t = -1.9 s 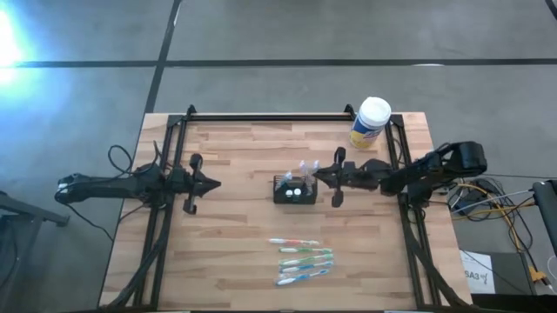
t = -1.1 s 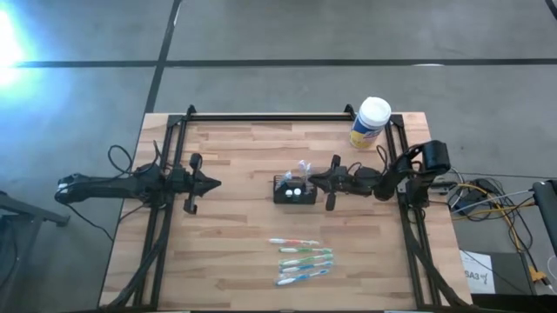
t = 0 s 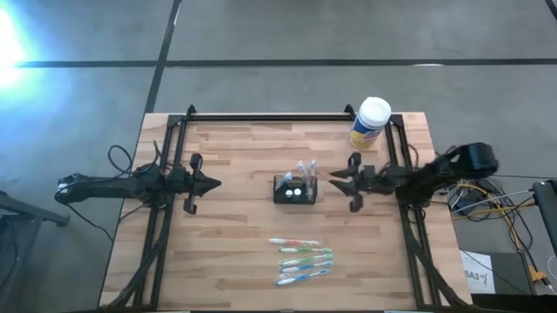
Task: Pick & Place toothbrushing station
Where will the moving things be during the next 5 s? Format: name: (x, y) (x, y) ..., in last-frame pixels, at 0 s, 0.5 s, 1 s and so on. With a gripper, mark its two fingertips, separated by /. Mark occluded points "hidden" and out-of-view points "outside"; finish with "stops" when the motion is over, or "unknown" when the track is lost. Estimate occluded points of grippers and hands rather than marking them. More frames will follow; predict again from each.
wrapped blue toothbrush: (302, 277) (302, 277) (302, 277) (302, 277) (302, 277) (300, 276) (297, 274) (296, 272) (299, 267) (283, 255) (241, 197)
robot's left gripper: (223, 184)/(223, 185) (224, 180)/(224, 181) (227, 176)/(227, 176) (262, 218)/(262, 219) (306, 263)/(306, 269) (314, 275)/(316, 285) (301, 270)/(303, 280) (298, 271)/(298, 274) (303, 273)/(303, 273) (275, 250)/(275, 251) (241, 199)/(241, 199)
robot's right gripper: (329, 180)/(329, 174) (337, 180)/(337, 180) (343, 185)/(343, 185) (343, 184)/(343, 184) (341, 187)/(341, 187) (341, 188)/(341, 187) (342, 187)/(342, 186) (342, 187)/(342, 186) (341, 187)/(341, 187) (341, 188)/(340, 187) (341, 192)/(341, 192)

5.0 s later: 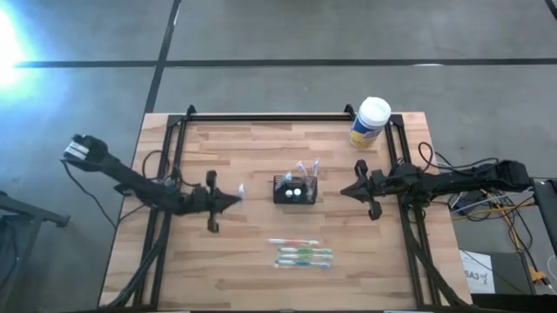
wrapped blue toothbrush: (241, 197) (260, 174) (278, 170) (282, 174) (284, 171) (282, 175) stops
robot's left gripper: (241, 199)/(241, 199) (259, 174)/(259, 174) (280, 169)/(280, 169) (280, 172)/(280, 172) (282, 170)/(282, 170) (281, 171)/(280, 173) (281, 164)/(279, 174) (286, 163)/(283, 176) (290, 162)/(286, 175) (288, 167)/(287, 173) (288, 170)/(287, 171)

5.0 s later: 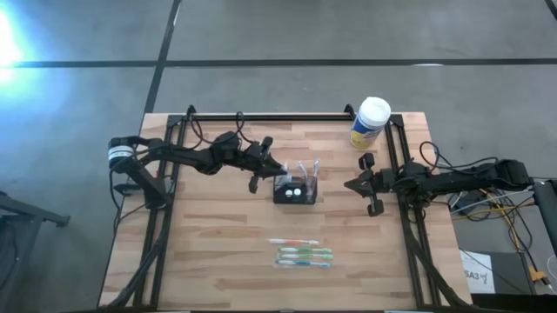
robot's left gripper: (288, 170)/(287, 171) (282, 171)/(281, 173) (280, 171)/(280, 173) (280, 170)/(280, 173) (282, 166)/(279, 181) (265, 167)/(260, 185) (255, 197)/(254, 200) (260, 213)/(260, 213) (271, 226)/(270, 226) (279, 228)/(276, 239) (277, 232)/(274, 245)

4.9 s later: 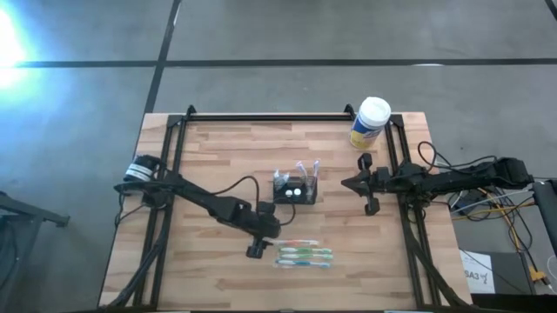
wrapped orange toothbrush: (293, 242) (293, 242) (293, 242) (287, 233) (276, 217) (265, 201) (273, 203) (276, 198) (278, 198) (283, 198) (286, 198)
robot's left gripper: (277, 232)/(274, 245) (276, 236)/(273, 248) (275, 240)/(275, 241) (275, 233)/(275, 234) (264, 211)/(264, 212) (253, 201)/(253, 203) (264, 203)/(264, 204) (267, 197)/(267, 199) (268, 196)/(268, 198) (267, 196)/(267, 200) (255, 187)/(255, 201)
robot's right gripper: (341, 183)/(341, 182) (341, 183)/(341, 182) (341, 183)/(341, 182) (341, 183)/(341, 182) (340, 189)/(340, 188) (306, 191)/(305, 182) (285, 200)/(281, 185) (290, 209)/(283, 195) (280, 204)/(278, 196) (275, 200)/(275, 199) (287, 200)/(287, 200)

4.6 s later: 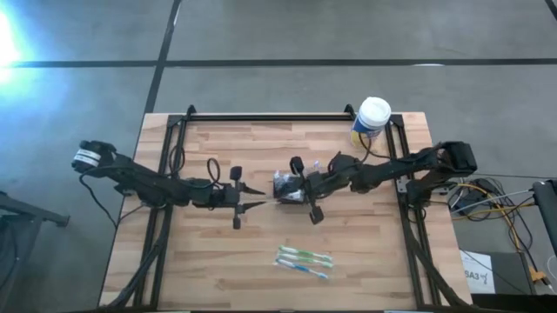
wrapped orange toothbrush: (284, 198) (287, 198) (290, 198) (291, 195) (287, 189) (283, 186) (281, 186) (281, 186) (280, 187) (279, 191) (278, 192)
robot's left gripper: (266, 193)/(267, 201) (251, 185)/(251, 199) (232, 187)/(232, 188) (227, 190)/(227, 190) stops
robot's right gripper: (278, 199)/(278, 199) (287, 200)/(287, 200) (287, 201)/(286, 200) (276, 194)/(276, 194) (276, 185)/(276, 184) (277, 182)/(277, 182) (272, 184)/(272, 184) (274, 187)/(274, 183) (276, 188)/(276, 179) (307, 185)/(306, 177) (345, 193)/(345, 193)

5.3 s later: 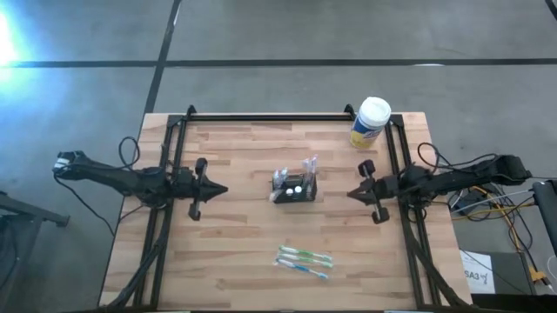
wrapped green toothbrush: (305, 253) (305, 253) (305, 253) (305, 253) (305, 253) (305, 253) (305, 252) (305, 252) (278, 232) (269, 222) (277, 210)
robot's left gripper: (231, 191)/(230, 192) (258, 215)/(258, 216) (293, 252)/(292, 259) (318, 255)/(317, 268) (318, 245)/(317, 256) (312, 244)/(312, 254) (311, 247)/(311, 253) (310, 249)/(310, 249) (279, 225)/(279, 225) (261, 219)/(261, 219) (277, 205)/(277, 205)
robot's right gripper: (348, 195)/(348, 194) (348, 194)/(348, 194) (347, 194)/(347, 194) (342, 199)/(341, 199) (342, 199)/(342, 198) (344, 197)/(344, 196) (344, 197)/(343, 197) (343, 197)/(343, 197) (345, 196)/(345, 196) (347, 191)/(347, 190) (315, 199)/(312, 187)

